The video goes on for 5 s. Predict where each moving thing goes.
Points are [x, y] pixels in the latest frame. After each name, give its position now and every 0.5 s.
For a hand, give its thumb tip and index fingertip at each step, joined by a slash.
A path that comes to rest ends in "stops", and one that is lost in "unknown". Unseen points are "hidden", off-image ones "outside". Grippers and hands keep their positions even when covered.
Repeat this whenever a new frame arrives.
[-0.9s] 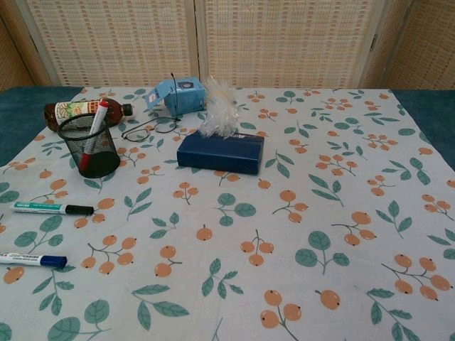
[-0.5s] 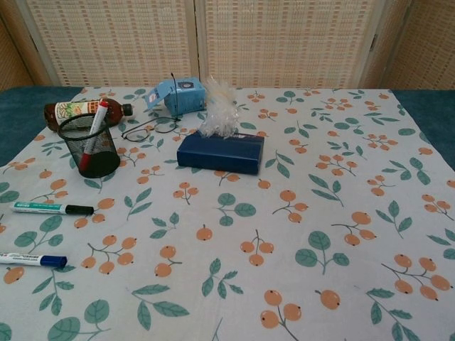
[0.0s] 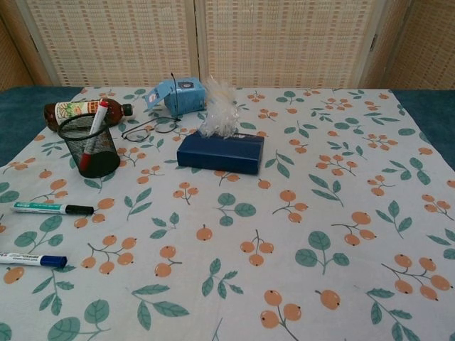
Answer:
white marker with blue cap: [27, 259] [27, 259] [27, 259] [27, 259] [23, 264] [19, 269] [12, 246] [9, 169] [39, 81] [82, 92] [86, 118]
left robot hand: outside outside [14, 286]/[54, 234] [20, 284]/[57, 239] [33, 281]/[59, 252] [32, 283]/[57, 255] [26, 262]/[40, 244] [20, 181]/[24, 171] [46, 80]/[45, 69] [88, 85]/[89, 75] [94, 106]/[103, 89]

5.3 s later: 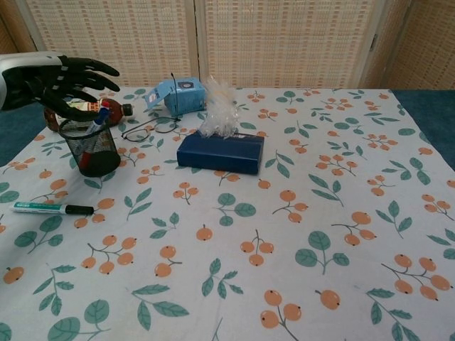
green-labelled marker with black cap: [53, 208] [53, 208] [53, 208] [53, 208] [50, 208] [39, 199] [20, 104] [49, 80] [95, 87] [100, 124] [95, 131]
left robot hand: [97, 115]/[118, 90] [14, 166]/[27, 139] [59, 223]/[68, 198] [75, 211]/[85, 189] [67, 216]/[75, 201] [54, 209]/[60, 201] [28, 112]/[29, 100] [54, 79]/[54, 67] [97, 75]/[99, 65] [112, 92]/[132, 77] outside

